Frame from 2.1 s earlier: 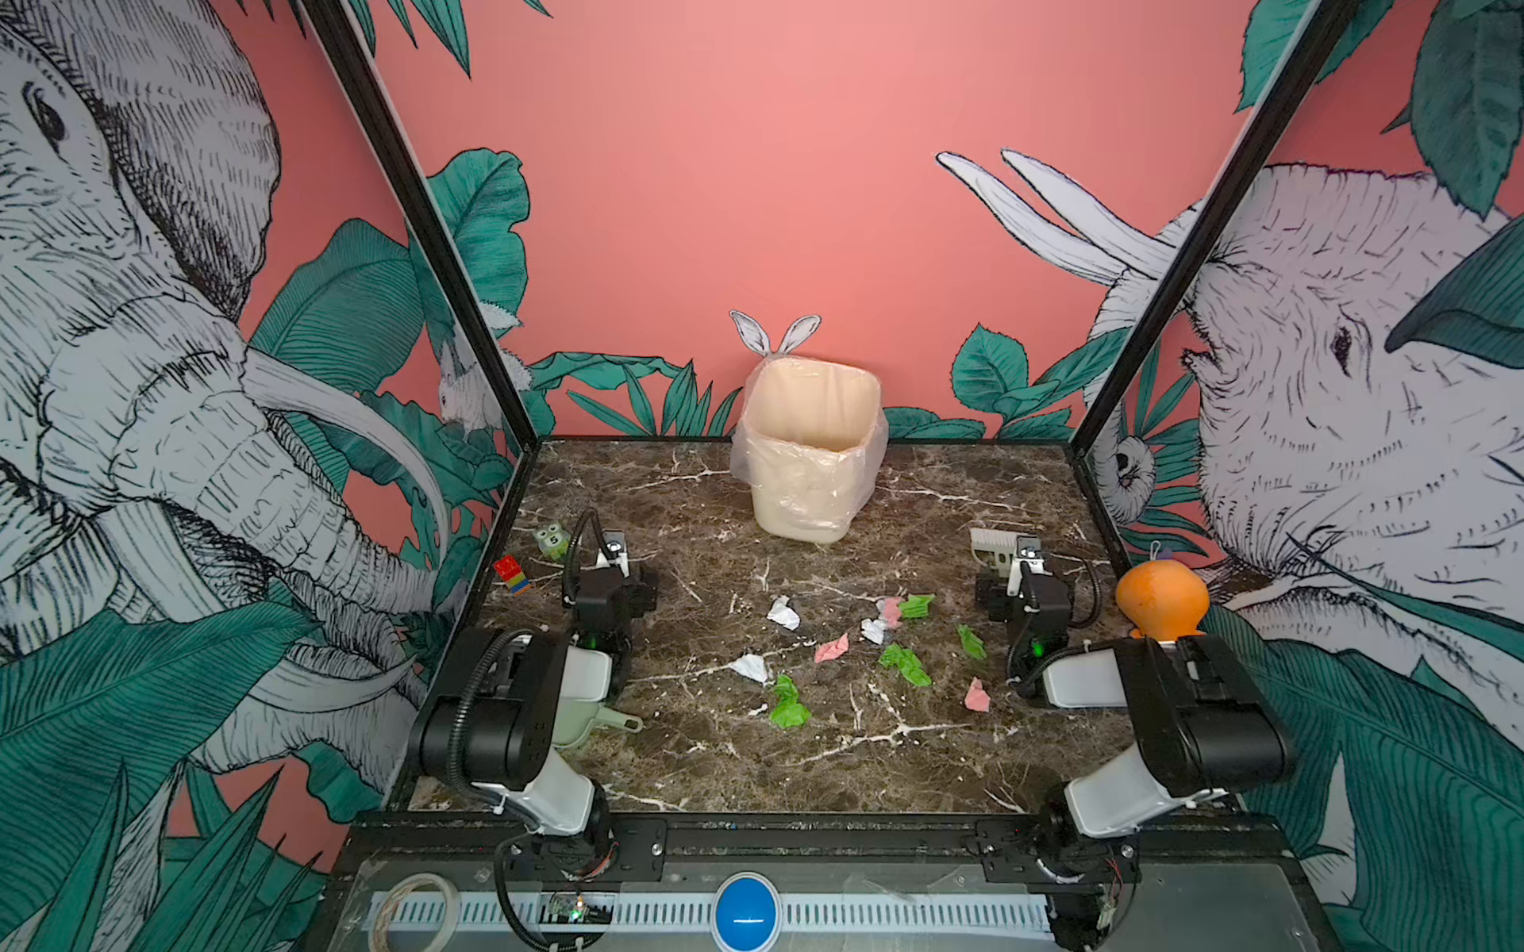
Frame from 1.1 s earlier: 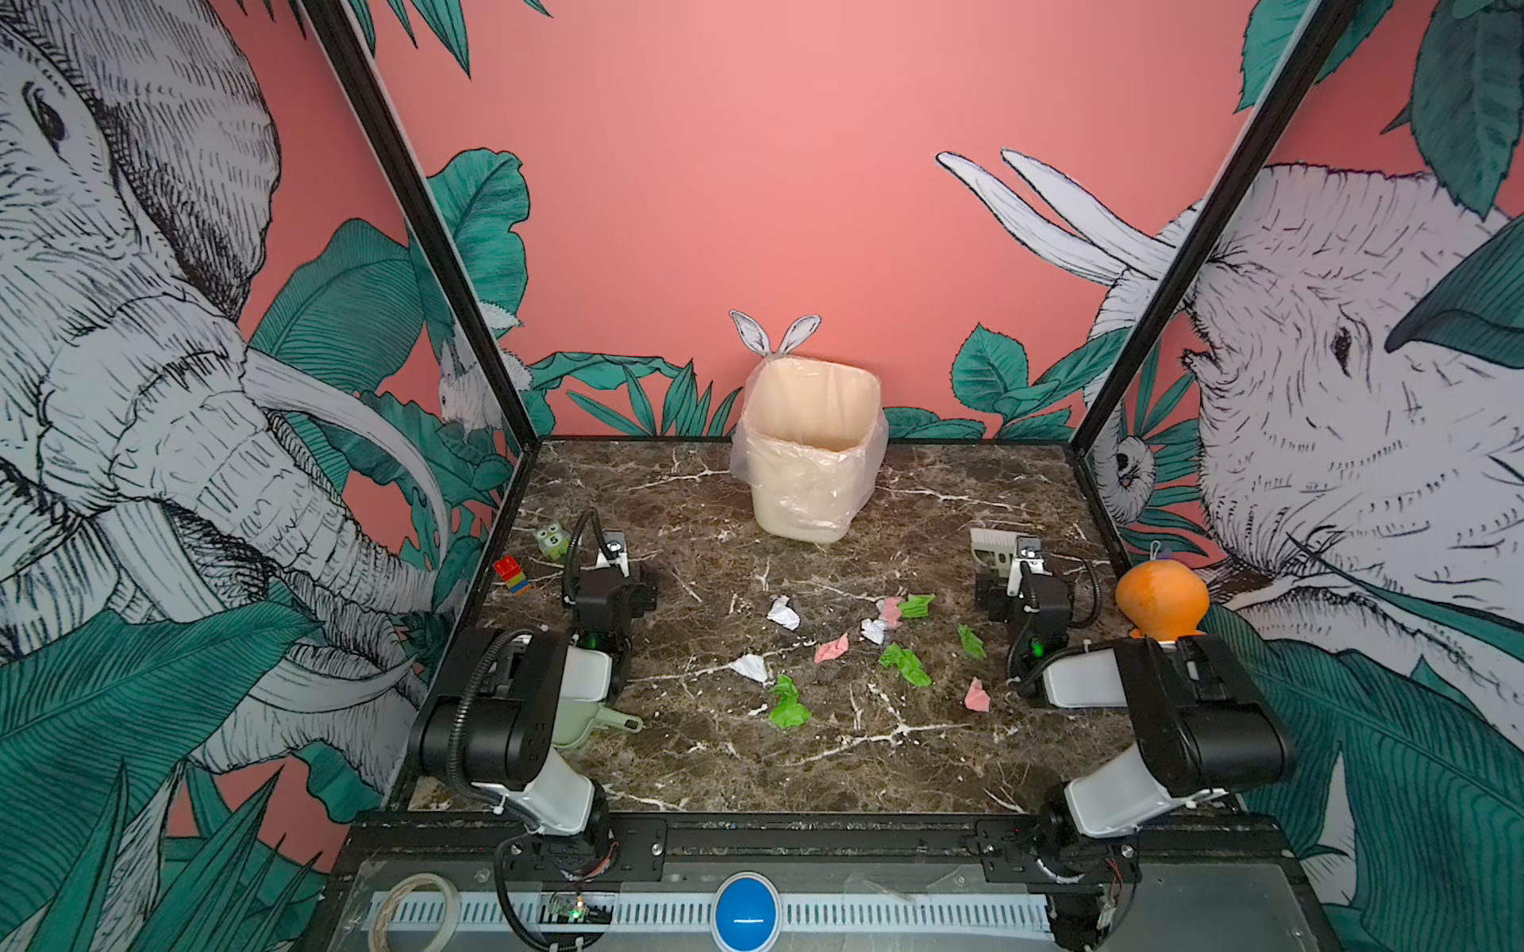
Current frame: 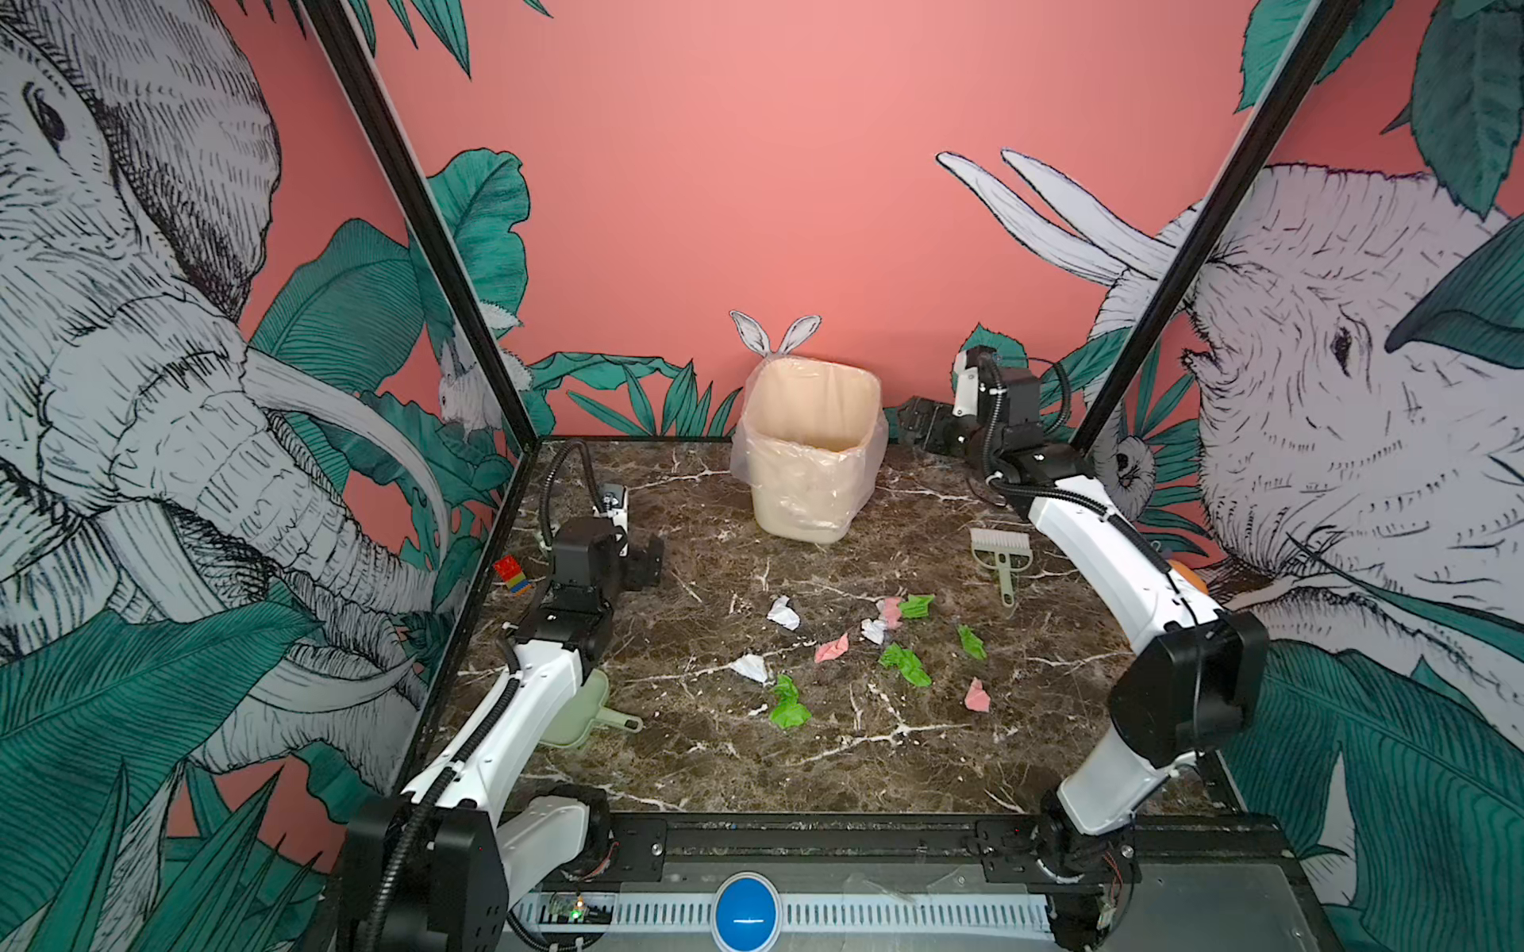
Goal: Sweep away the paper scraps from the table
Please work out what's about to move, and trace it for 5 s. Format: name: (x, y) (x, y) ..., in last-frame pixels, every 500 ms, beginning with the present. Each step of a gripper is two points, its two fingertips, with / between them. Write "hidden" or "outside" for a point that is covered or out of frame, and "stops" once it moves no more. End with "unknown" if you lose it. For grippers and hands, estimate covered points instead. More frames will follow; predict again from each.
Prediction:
beige bin with plastic liner: (810, 447) (810, 447) (777, 446) (752, 449) (760, 455) (760, 455) (760, 455) (755, 455) (731, 460) (708, 477) (693, 497)
robot's left gripper: (588, 532)/(651, 538) (591, 536)/(654, 542) (577, 494)/(645, 497) (615, 423)/(673, 422) (670, 402)/(716, 405) (680, 414)/(710, 415) (688, 420)/(708, 419) (693, 423)/(696, 423) (664, 435)/(664, 435) (621, 470)/(622, 470) (600, 490)/(631, 478)
robot's right gripper: (896, 409)/(945, 421) (846, 399)/(886, 414) (792, 408)/(827, 419) (814, 442)/(858, 448) (893, 489)/(943, 497) (899, 498)/(949, 508) stops

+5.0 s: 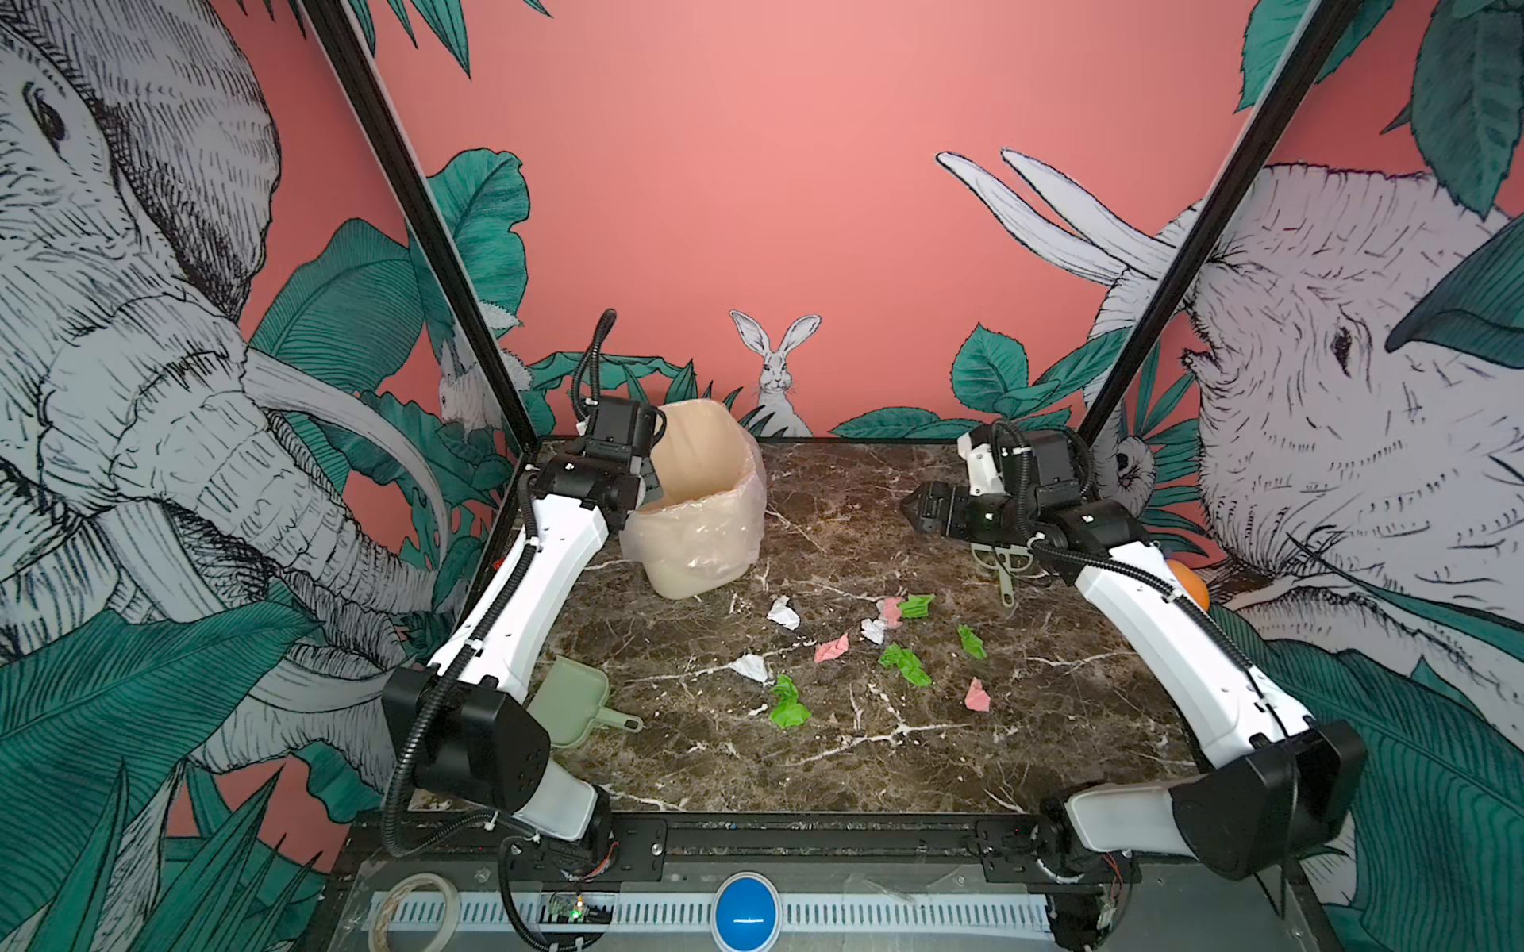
pale green hand brush: (1002, 559) (1002, 559) (1002, 559) (1002, 559) (1002, 559) (1001, 558) (1000, 557) (995, 555) (978, 530) (956, 499) (939, 488)
robot's left gripper: (600, 490)/(631, 478) (602, 458)/(665, 450) (713, 455)/(776, 474) (781, 533)/(835, 562) (758, 603)/(807, 631) (743, 629)/(792, 655) (743, 631)/(792, 656) (744, 633)/(794, 657) (791, 572)/(843, 591) (864, 525)/(909, 533) (903, 481)/(933, 483)
robot's right gripper: (903, 505)/(952, 516) (924, 514)/(977, 525) (974, 541)/(1031, 552) (977, 551)/(1029, 560) (976, 575)/(1017, 582) (987, 589)/(1021, 594) (992, 590)/(1011, 592) (998, 590)/(1004, 591) (996, 566)/(1003, 566) (969, 563)/(976, 563) (941, 556)/(948, 555)

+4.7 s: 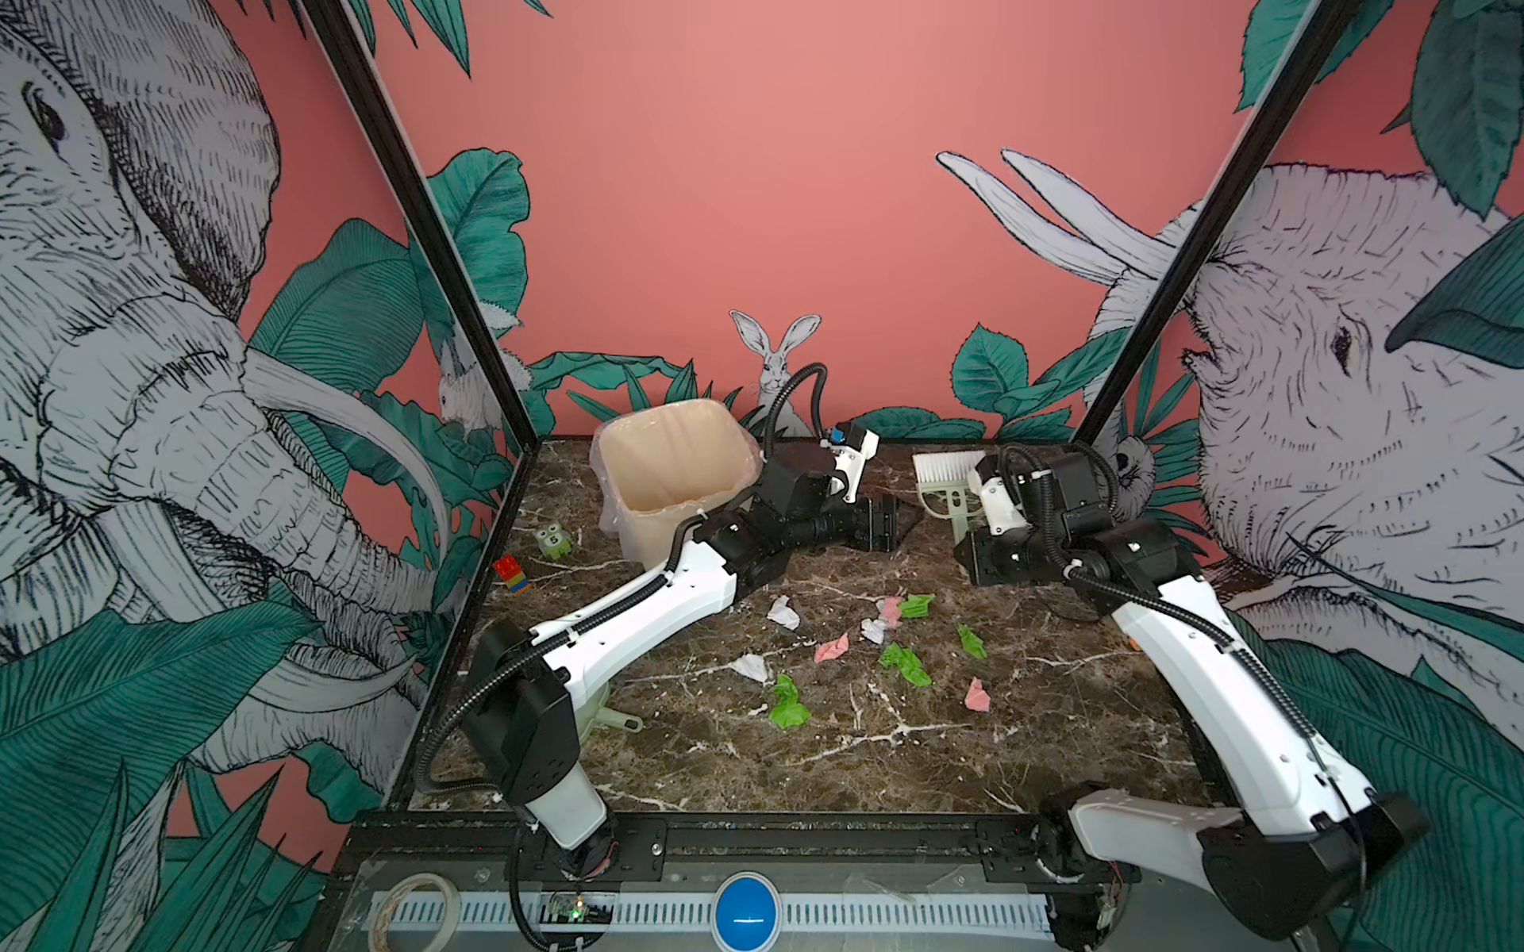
pale green hand brush: (950, 490) (932, 486) (922, 481) (928, 445) (940, 398) (950, 371) (952, 371) (955, 374) (950, 376) (959, 380) (967, 385)
robot's left gripper: (883, 505)/(921, 510) (908, 482)/(935, 484) (919, 485)/(925, 485) (922, 442)/(924, 442) (936, 378)/(937, 377) (944, 372)/(945, 372) (949, 373)/(950, 372) (949, 375)/(951, 374) (948, 378)/(949, 378) (924, 396)/(952, 388) (844, 430)/(901, 433)
robot's right gripper: (956, 553)/(963, 552) (937, 556)/(944, 555) (931, 553)/(938, 551) (959, 528)/(999, 528) (985, 456)/(988, 470) (998, 431)/(988, 437) (993, 433)/(985, 438) (990, 436)/(987, 438) (987, 439)/(986, 439) (986, 443)/(986, 444) (1001, 439)/(1001, 440)

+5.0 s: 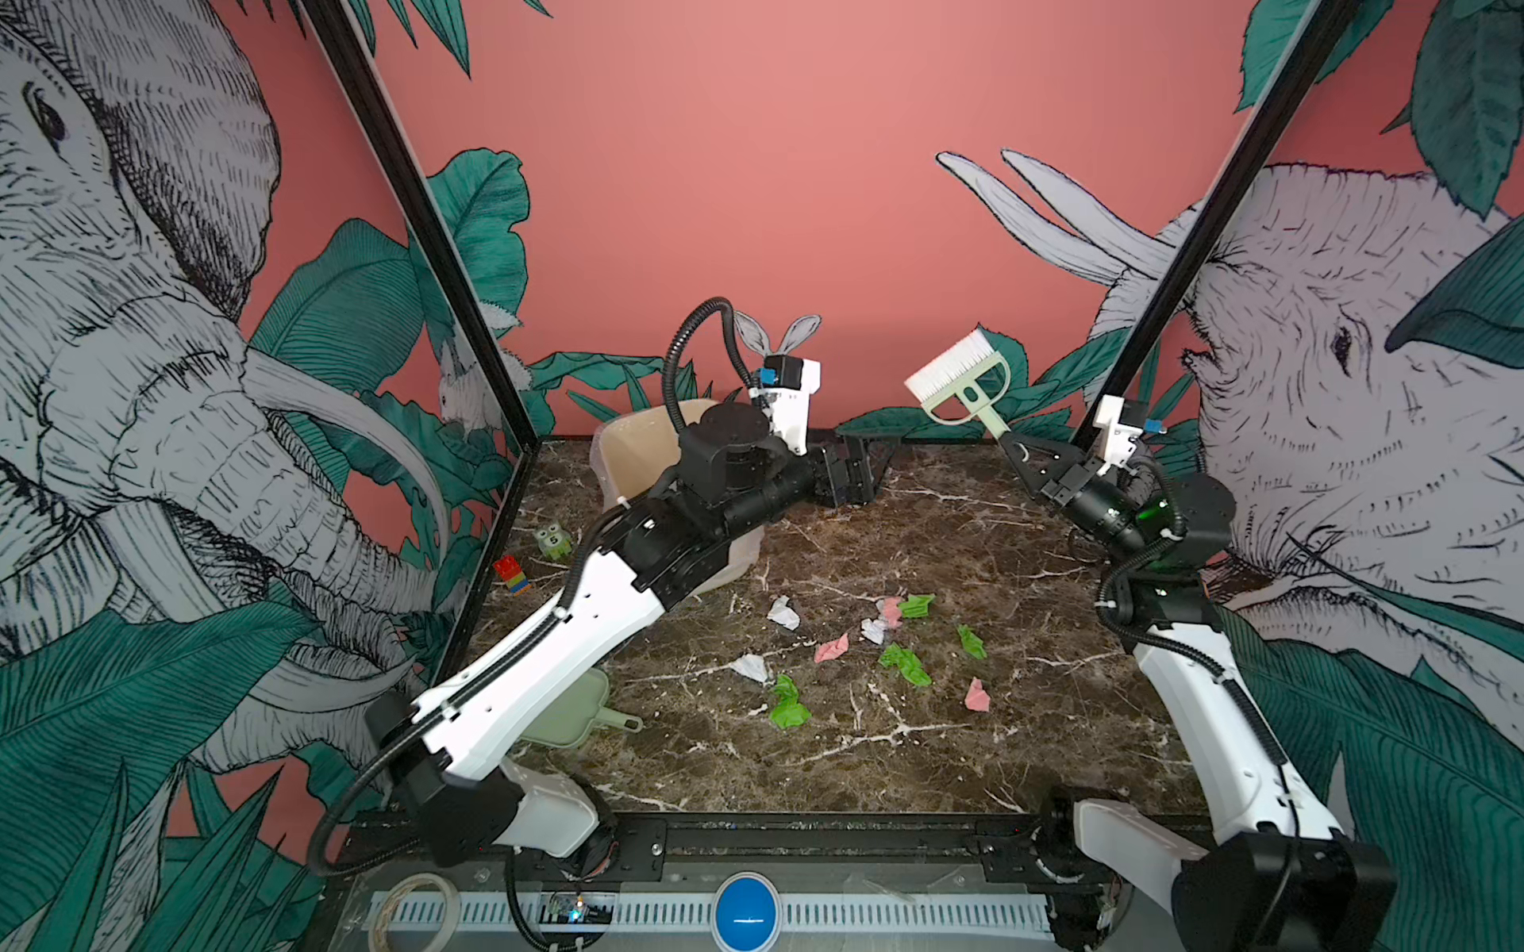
pale green hand brush: (967, 386) (951, 433) (948, 464) (946, 472) stops
robot's left gripper: (833, 435)/(893, 440) (682, 555)/(754, 551) (590, 657)/(661, 622) (592, 730)/(644, 677) (603, 747)/(649, 697) (612, 747)/(642, 703) (617, 749)/(640, 708) (622, 735)/(640, 702) stops
robot's right gripper: (1001, 440)/(1001, 441) (987, 473)/(987, 474) (985, 498)/(986, 499) stops

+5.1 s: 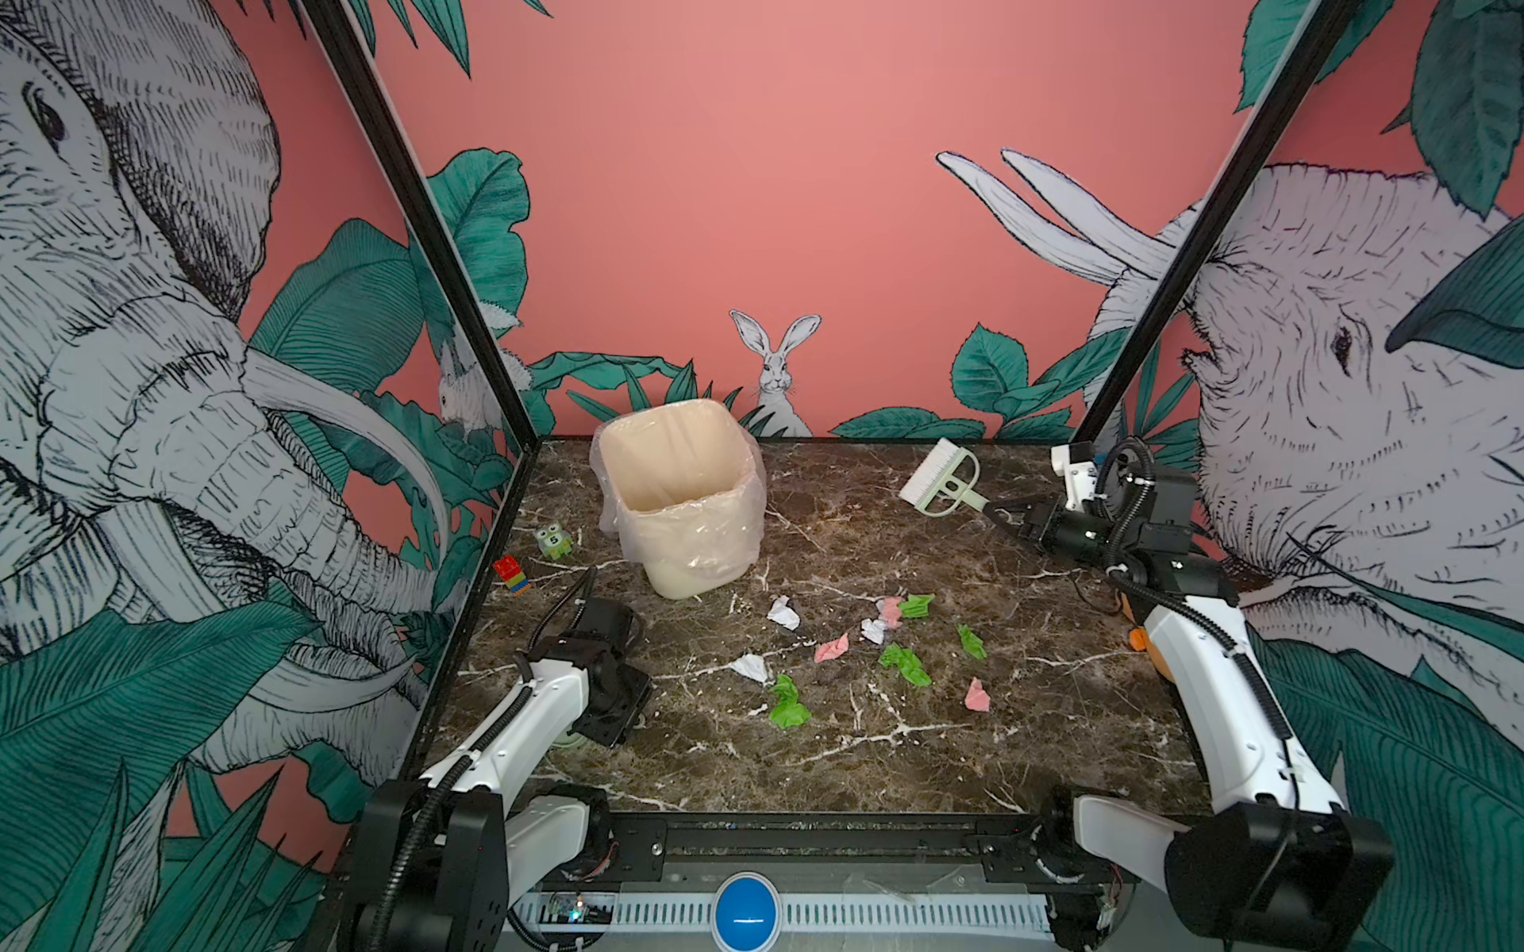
pale green hand brush: (948, 483) (948, 483) (948, 483) (948, 483) (948, 483) (946, 488) (952, 525) (977, 575) (998, 608) stops
pale green dustpan: (571, 707) (571, 707) hidden hidden hidden (599, 512) (749, 520) (770, 637) (778, 700) (795, 680) (822, 678)
robot's left gripper: (627, 732)/(638, 710) (628, 728)/(636, 712) (629, 726)/(635, 714) (622, 729)/(629, 717) (594, 690)/(603, 679) (615, 587)/(630, 584) (707, 591)/(721, 597) (765, 660)/(776, 672) (782, 692)/(791, 705) (802, 657)/(810, 667) (824, 657)/(832, 665)
robot's right gripper: (986, 509)/(987, 510) (986, 509)/(987, 510) (987, 509)/(988, 510) (987, 509)/(988, 510) (987, 508)/(988, 509) (982, 512)/(983, 513) (984, 540)/(985, 541) (1004, 586)/(1005, 587) (1018, 619)/(1020, 619) stops

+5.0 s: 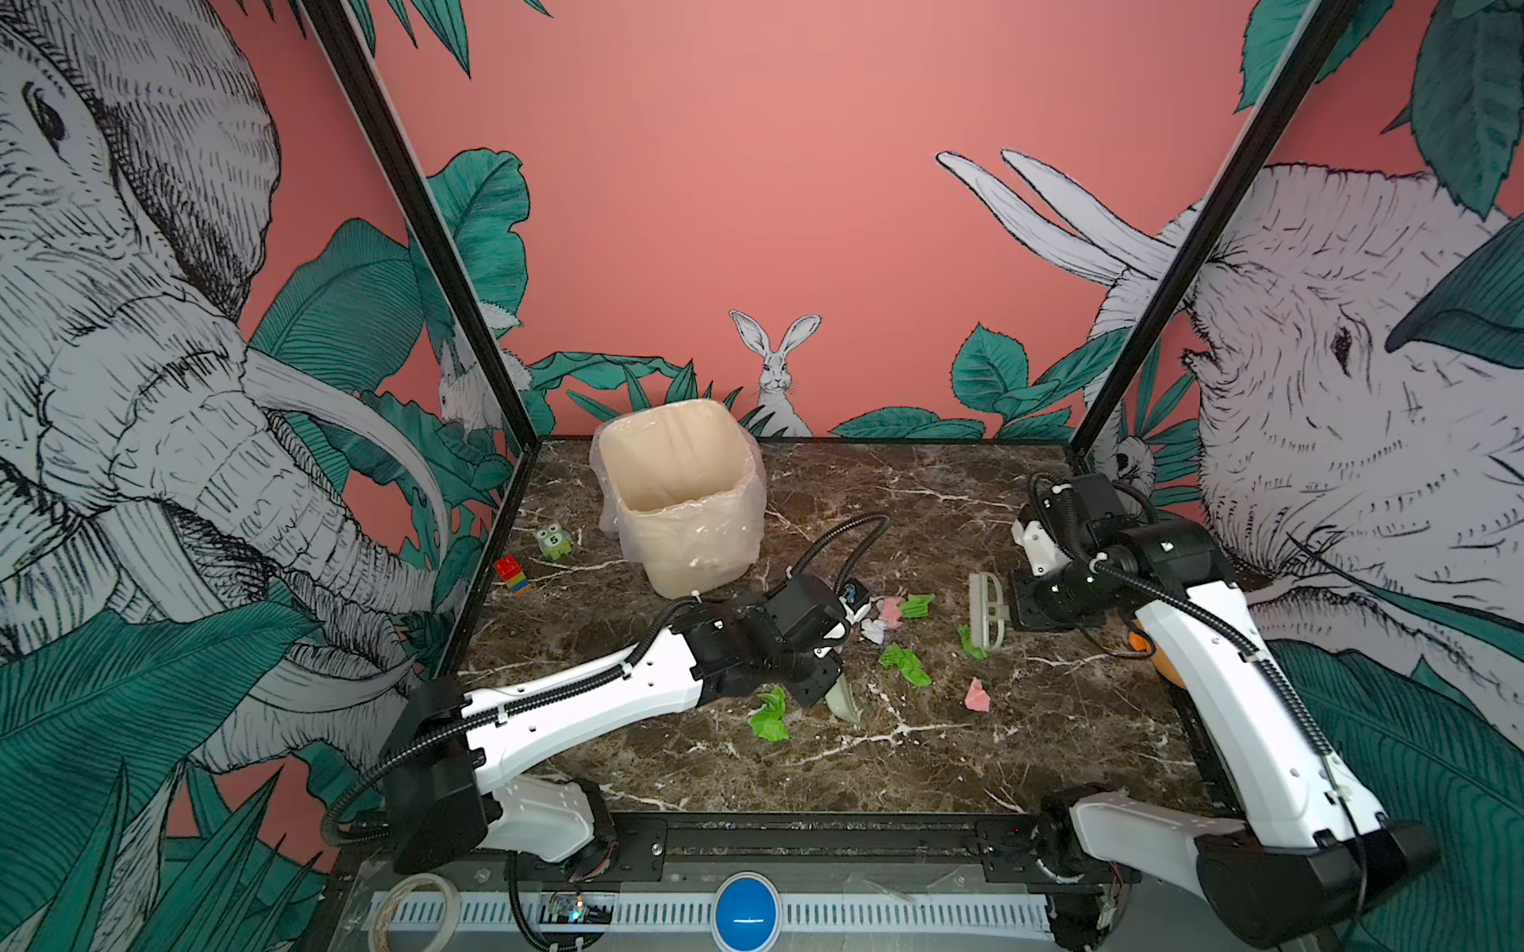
pale green hand brush: (995, 609) (993, 607) (989, 605) (991, 600) (991, 595) (1000, 600) (1010, 607) (1024, 633) (1027, 627) (1048, 620) (1048, 626)
pale green dustpan: (822, 676) (831, 702) (855, 687) (874, 683) (879, 709) (879, 709) (879, 709) (879, 709) (876, 700) (878, 694) (895, 671)
green paper scrap: (905, 664) (905, 664) (912, 660) (948, 647) stops
robot's left gripper: (825, 655)/(833, 663) (814, 680)/(821, 688) (805, 702)/(813, 710) (814, 708)/(824, 721) (807, 706)/(823, 726) (797, 695)/(810, 722) (814, 710)/(825, 734) (816, 716)/(828, 740) (821, 722)/(826, 731) (823, 716)/(827, 725) (835, 694)/(840, 701)
robot's right gripper: (1012, 614)/(1014, 615) (1009, 612)/(1011, 612) (1007, 611)/(1009, 611) (1008, 605)/(1010, 605) (1009, 602)/(1011, 602) (1018, 608)/(1020, 608) (1029, 615)/(1031, 615) (1041, 640)/(1043, 640) (1042, 634)/(1044, 634) (1063, 615)/(1064, 616) (1058, 631)/(1071, 650)

